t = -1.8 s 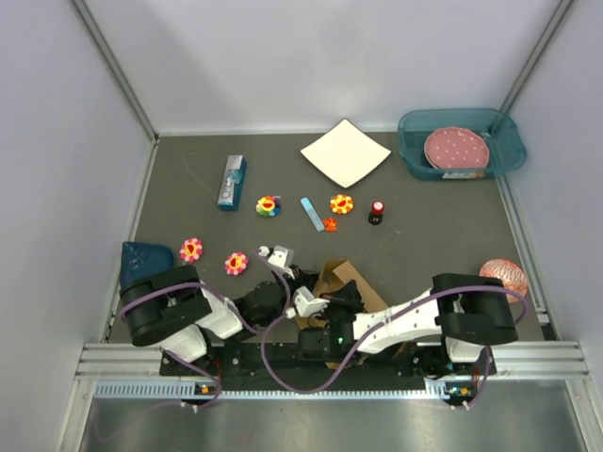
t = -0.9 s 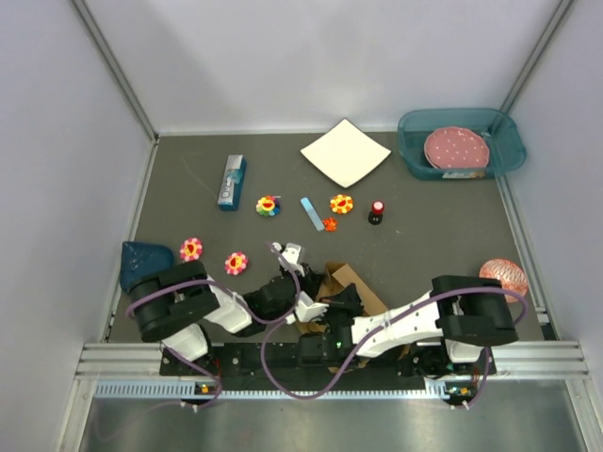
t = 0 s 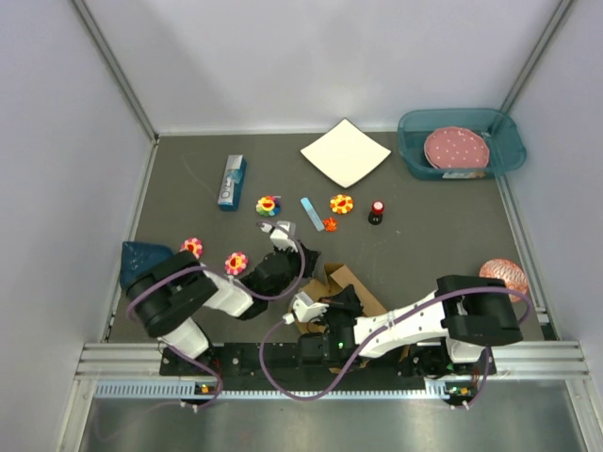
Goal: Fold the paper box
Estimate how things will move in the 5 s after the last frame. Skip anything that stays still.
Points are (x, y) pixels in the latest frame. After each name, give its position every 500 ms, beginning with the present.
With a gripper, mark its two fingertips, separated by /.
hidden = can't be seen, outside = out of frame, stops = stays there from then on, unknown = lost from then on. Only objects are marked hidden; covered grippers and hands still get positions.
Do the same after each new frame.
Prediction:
robot's left gripper: (318, 251)/(319, 252) (330, 257)/(330, 257) (330, 274)/(330, 274) (326, 281)/(328, 282) (316, 281)/(325, 285) (314, 279)/(333, 290) (323, 278)/(339, 290) (326, 276)/(340, 288) (330, 276)/(339, 285) (336, 280)/(336, 280) (335, 276)/(335, 276)
robot's right gripper: (349, 285)/(349, 285) (349, 285)/(349, 285) (349, 286)/(349, 286) (348, 286)/(348, 286) (348, 286)/(348, 286) (347, 286)/(347, 286) (347, 286)/(347, 286) (347, 286)/(347, 286) (347, 286)/(347, 286) (346, 287)/(346, 287) (335, 304)/(345, 289)

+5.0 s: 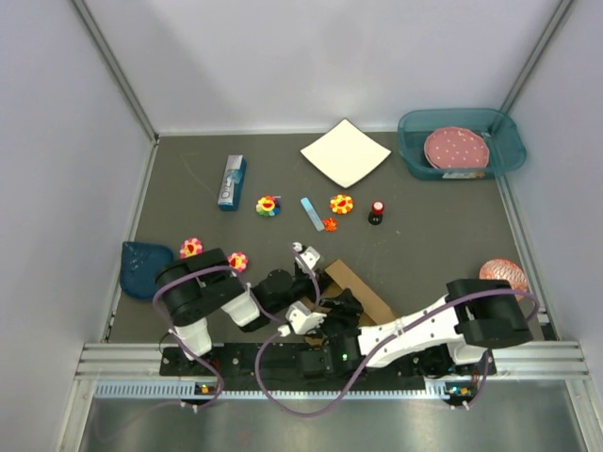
brown paper box: (351, 311) (348, 301) (339, 299) (330, 295) (328, 294) (323, 291) (319, 288) stops
robot's left gripper: (334, 275)/(334, 275) (331, 261)/(331, 261) (315, 266)/(315, 266) (302, 268)/(302, 268) (297, 269)/(297, 269) (289, 269)/(289, 269) (282, 269)/(282, 269) (282, 270)/(282, 270) (279, 272)/(279, 272) stops
robot's right gripper: (335, 305)/(345, 289) (339, 313)/(356, 292) (347, 299)/(374, 279) (376, 269)/(381, 267) (342, 264)/(342, 264) (337, 265)/(337, 265) (354, 256)/(372, 250) (362, 268)/(378, 262) (353, 262)/(367, 257) (349, 259)/(349, 259) (354, 263)/(364, 261)

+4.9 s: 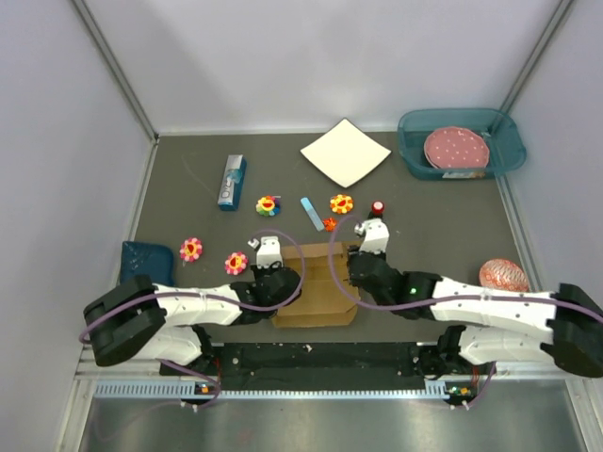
robot's right gripper: (349, 261)/(359, 259) (361, 280)/(373, 278) (359, 275)/(372, 274) (352, 273)/(352, 273) (351, 299)/(351, 299) (353, 296)/(353, 296) (355, 278)/(361, 279) (350, 275)/(358, 276) (347, 273)/(349, 273) (333, 272)/(337, 272) (327, 279)/(334, 279)

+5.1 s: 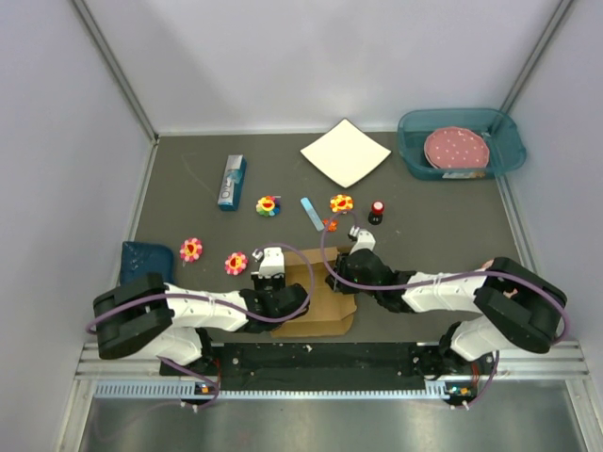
robot's right gripper: (327, 279)/(334, 279) (336, 264)/(346, 262) (369, 268)/(381, 267) (363, 268)/(377, 267) (364, 264)/(365, 264) (362, 271)/(362, 271) (354, 282)/(354, 282) (344, 289)/(344, 289) (345, 296)/(348, 295) (355, 284)/(359, 283) (345, 272)/(358, 268)

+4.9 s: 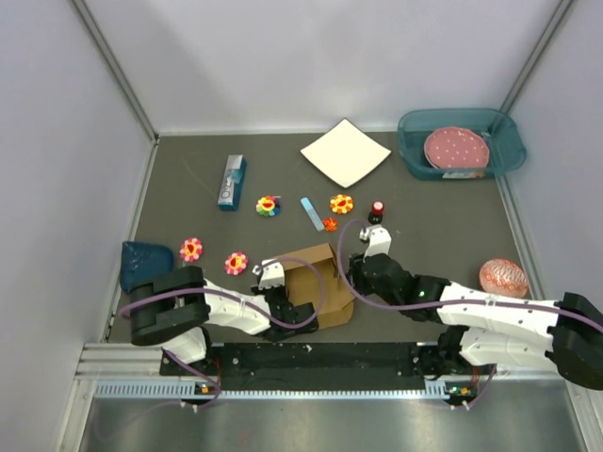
brown paper box: (310, 288) (312, 291) (314, 294) (323, 293) (329, 291) (333, 299) (334, 302) (333, 301) (332, 301) (330, 299) (332, 294)
robot's left gripper: (267, 279)/(267, 279) (267, 279)/(267, 279) (267, 280)/(267, 280) (278, 278)/(278, 278) (283, 280)/(284, 280) (280, 277)/(299, 279) (281, 283)/(296, 284) (289, 281)/(289, 281) (289, 281)/(289, 281) (286, 278)/(286, 278) (285, 274)/(285, 274)
robot's right gripper: (348, 274)/(360, 270) (333, 271)/(347, 266) (329, 269)/(342, 263) (342, 263)/(344, 263) (348, 260)/(348, 260) (355, 270)/(355, 270) (355, 274)/(355, 274) (356, 278)/(356, 278) (355, 278)/(356, 278) (348, 277)/(364, 274) (353, 277)/(371, 273)

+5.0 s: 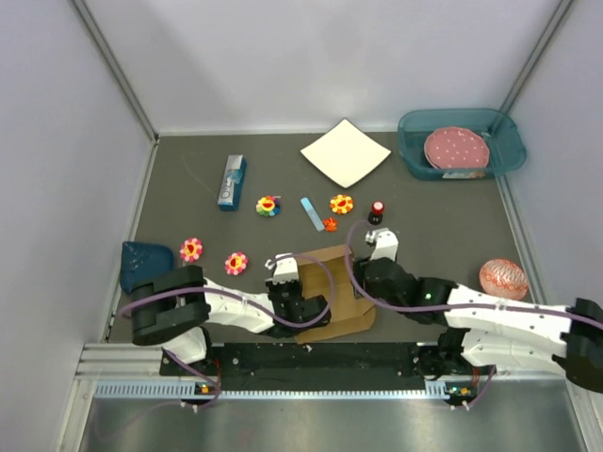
robot's left gripper: (285, 275)/(285, 275) (293, 278)/(293, 278) (294, 278)/(294, 278) (294, 279)/(294, 279) (294, 279)/(294, 279) (295, 279)/(295, 279) (294, 279)/(295, 279) (286, 281)/(294, 281) (294, 280)/(294, 280) (280, 276)/(298, 275) (281, 274)/(299, 276)
robot's right gripper: (353, 278)/(370, 274) (352, 268)/(366, 265) (359, 270)/(366, 268) (361, 269)/(361, 269) (360, 267)/(371, 265) (361, 260)/(361, 260) (362, 260)/(362, 260) (363, 261)/(363, 261) (362, 264)/(362, 264) stops

